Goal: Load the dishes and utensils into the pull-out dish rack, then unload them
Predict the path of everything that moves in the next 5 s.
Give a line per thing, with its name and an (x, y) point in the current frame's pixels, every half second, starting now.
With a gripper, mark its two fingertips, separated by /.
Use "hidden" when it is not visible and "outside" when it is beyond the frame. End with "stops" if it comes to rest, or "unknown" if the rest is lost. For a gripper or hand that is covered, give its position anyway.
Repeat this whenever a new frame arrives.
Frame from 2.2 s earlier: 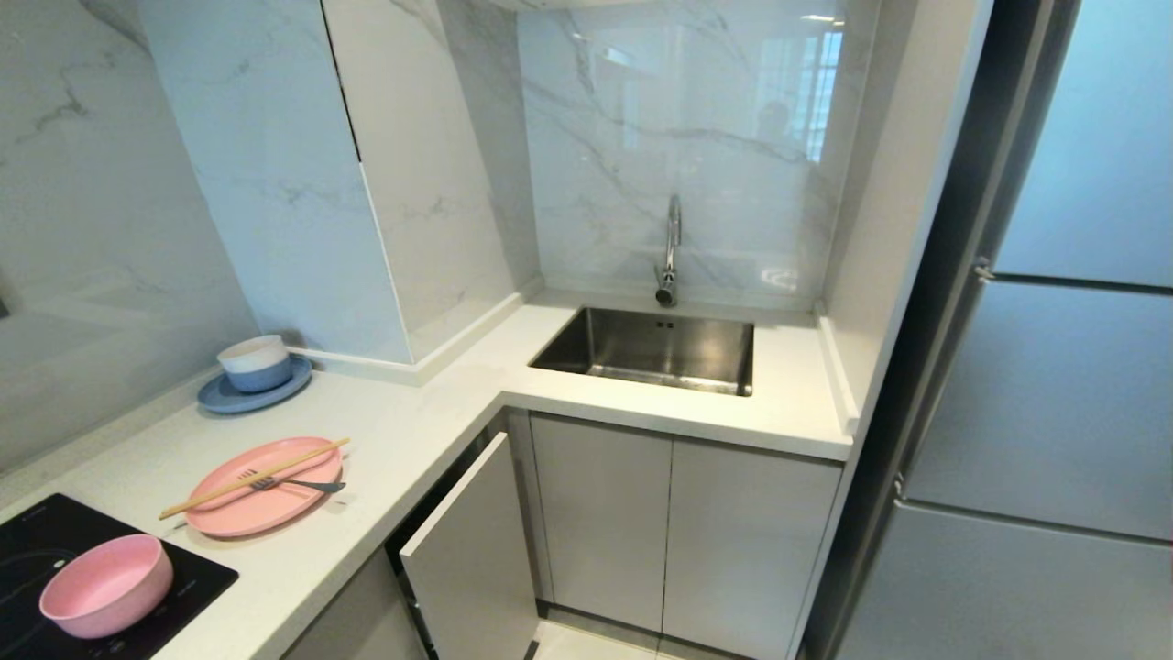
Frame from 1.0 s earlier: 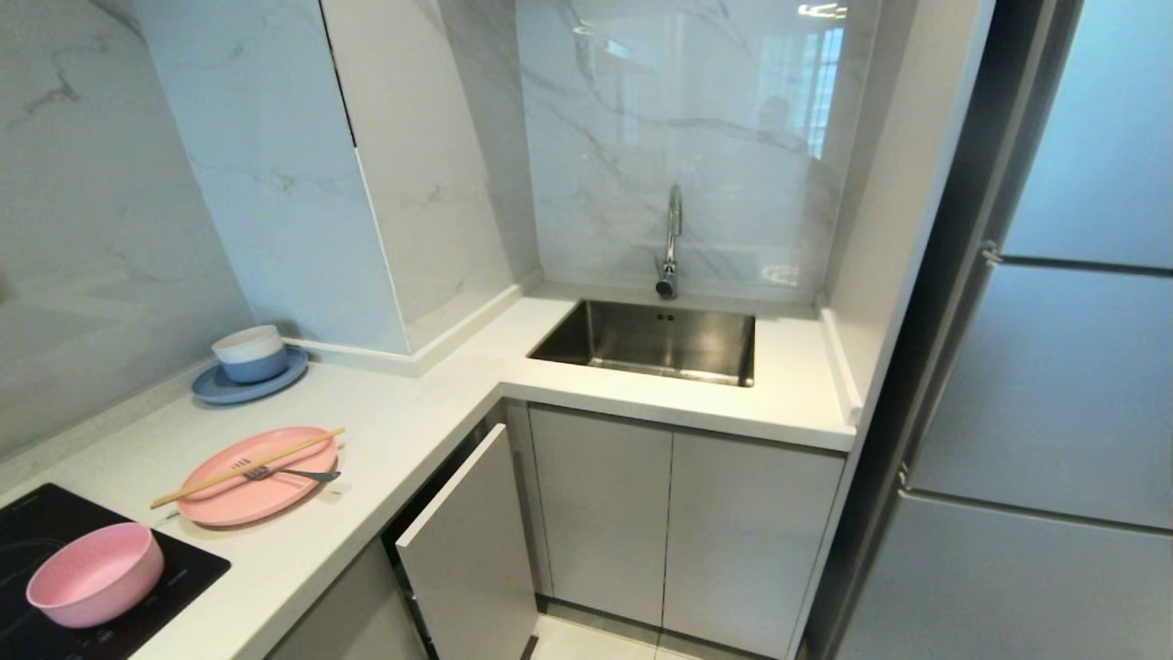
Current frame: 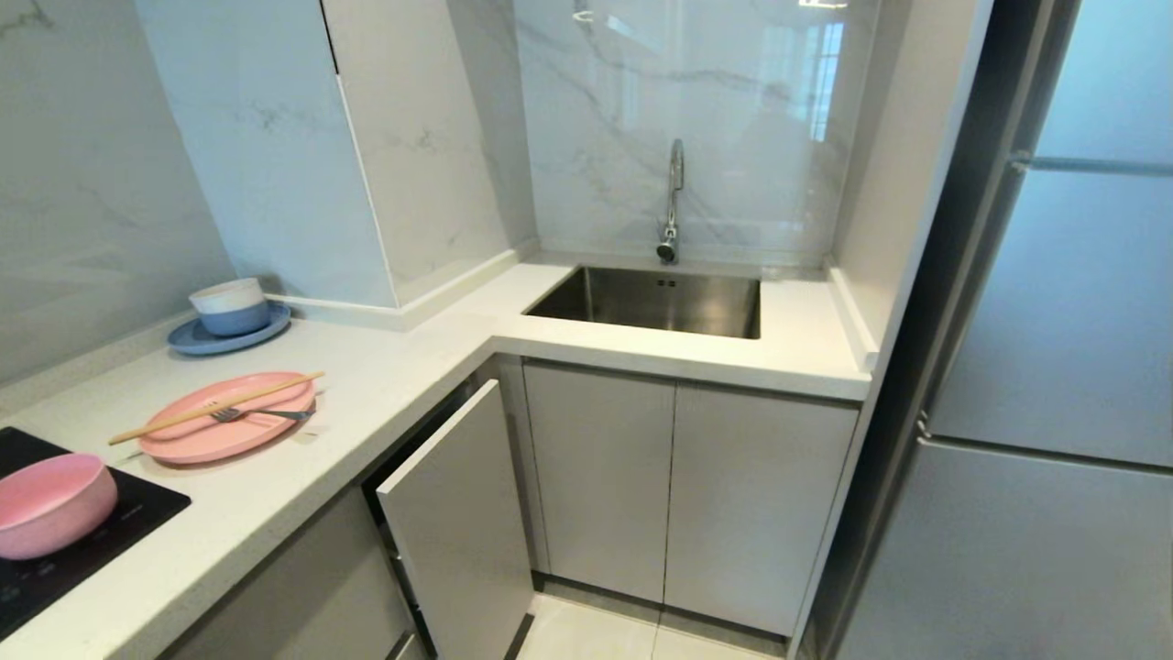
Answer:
pull-out dish rack with gray front: (444, 526) (435, 511) (427, 495) stops
pink bowl: (48, 506) (30, 453) (12, 399) (7, 385) (7, 385) (7, 385) (7, 385) (7, 385) (7, 385) (7, 385) hidden
robot's left gripper: outside outside outside outside outside outside outside outside (290, 306)/(292, 306) (370, 349)/(372, 349) (394, 358)/(396, 359)

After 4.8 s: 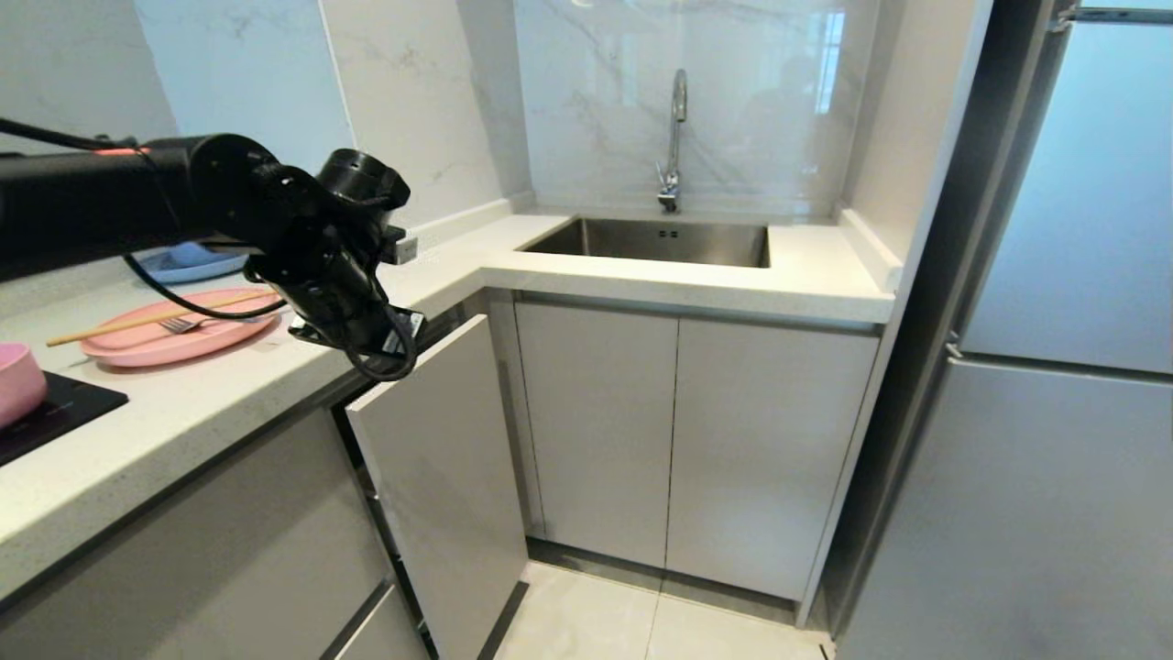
pull-out dish rack with gray front: (425, 491) (425, 491) (425, 491) (425, 491) (425, 491) (428, 492) (444, 497) (457, 501) (469, 504) (487, 508) (504, 512)
robot's left gripper: (380, 350)/(381, 351) (399, 364)/(409, 367) (377, 361)/(430, 377) (363, 366)/(431, 386) (360, 378)/(432, 397) (377, 389)/(450, 406) (396, 394)/(471, 409) (428, 390)/(505, 404) (450, 392)/(529, 404) (487, 407)/(567, 412) (532, 420)/(614, 422)

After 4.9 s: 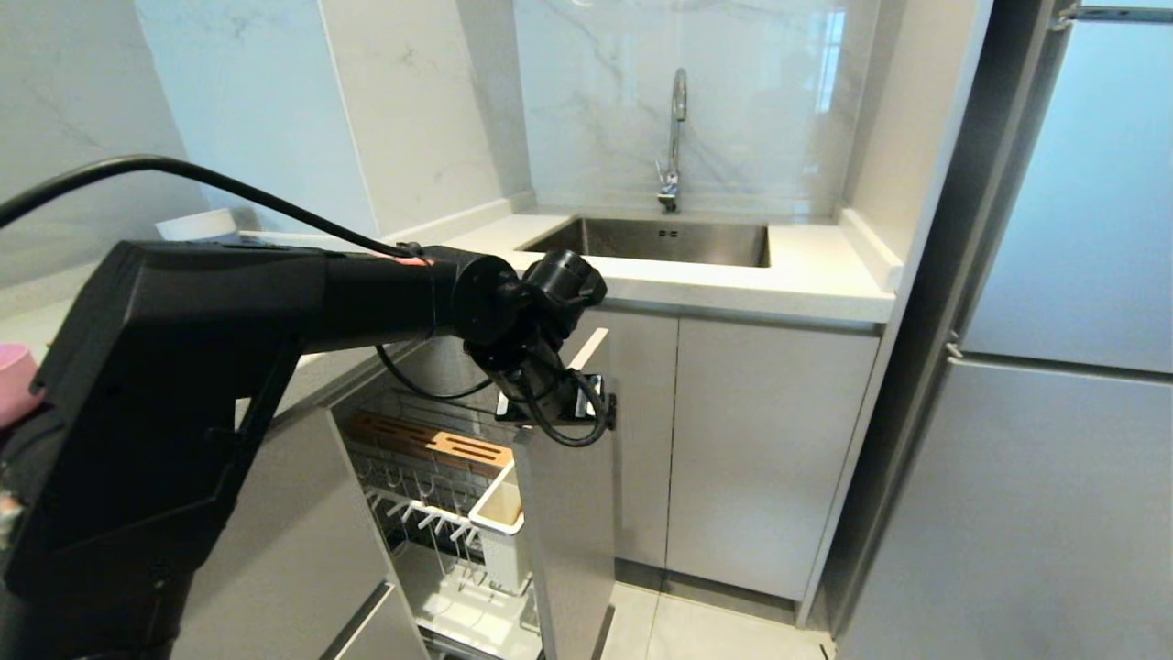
pull-out dish rack with gray front: (502, 511) (519, 517) (534, 521) stops
robot's left gripper: (525, 418)/(607, 421) (566, 425)/(652, 424) (601, 439)/(691, 442) (633, 450)/(729, 458) (648, 442)/(750, 451) (614, 428)/(715, 435) (591, 378)/(639, 378) (455, 321)/(457, 321) outside outside outside

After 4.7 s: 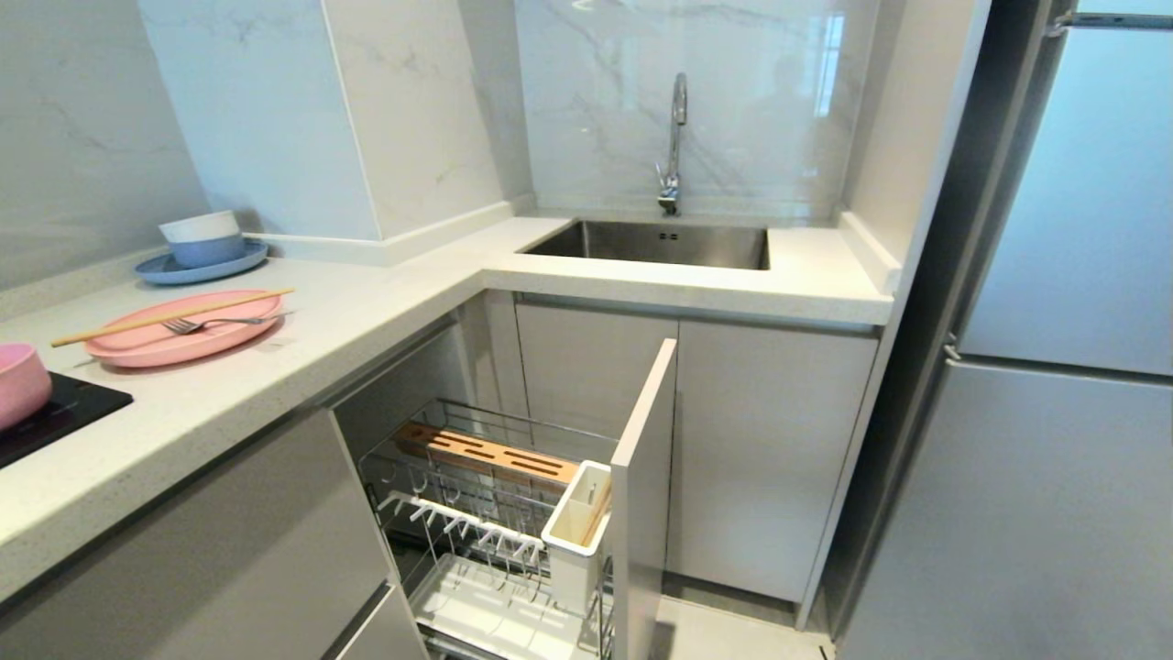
pull-out dish rack with gray front: (537, 523) (537, 523) (537, 523) (537, 523) (537, 523) (531, 509) (526, 495) (512, 474) (499, 452) (488, 435) (484, 433)

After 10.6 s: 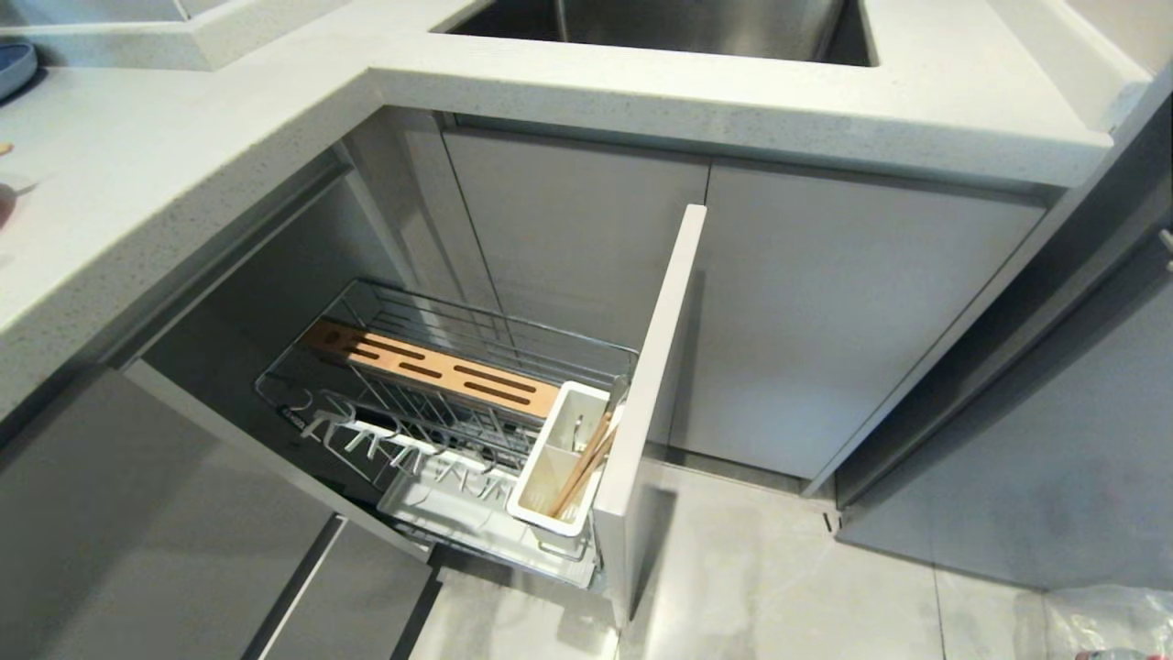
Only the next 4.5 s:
pink bowl: hidden hidden hidden hidden hidden hidden hidden (424, 240) (454, 257) (486, 297)
robot's left gripper: outside outside outside outside outside outside (365, 100)/(367, 96) (426, 154)/(428, 150) (440, 176)/(441, 173) (491, 253)/(492, 250)

